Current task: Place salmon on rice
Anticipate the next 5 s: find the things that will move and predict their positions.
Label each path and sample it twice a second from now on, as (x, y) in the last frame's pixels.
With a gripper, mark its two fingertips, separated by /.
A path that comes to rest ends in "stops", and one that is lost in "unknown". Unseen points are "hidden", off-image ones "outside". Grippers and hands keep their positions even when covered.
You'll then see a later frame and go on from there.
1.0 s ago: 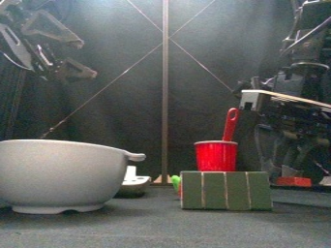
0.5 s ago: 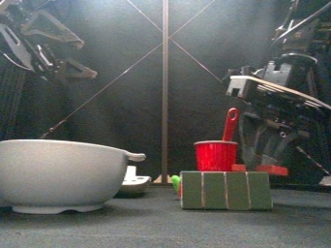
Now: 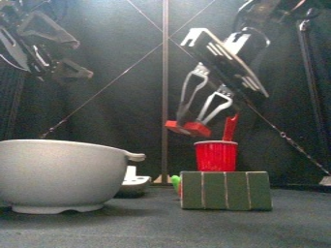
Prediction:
orange-red salmon slice: (188, 128) (132, 121) (128, 126) (130, 125) (127, 143) (125, 150) hidden hidden (123, 161) stops
right gripper: (178, 126)/(197, 128) (124, 117)/(139, 123) (120, 121)/(135, 128) (123, 122)/(137, 126) (121, 141)/(129, 142) (118, 149)/(126, 150) (116, 152)/(124, 154) (116, 155)/(124, 157) (115, 158)/(124, 160) stops

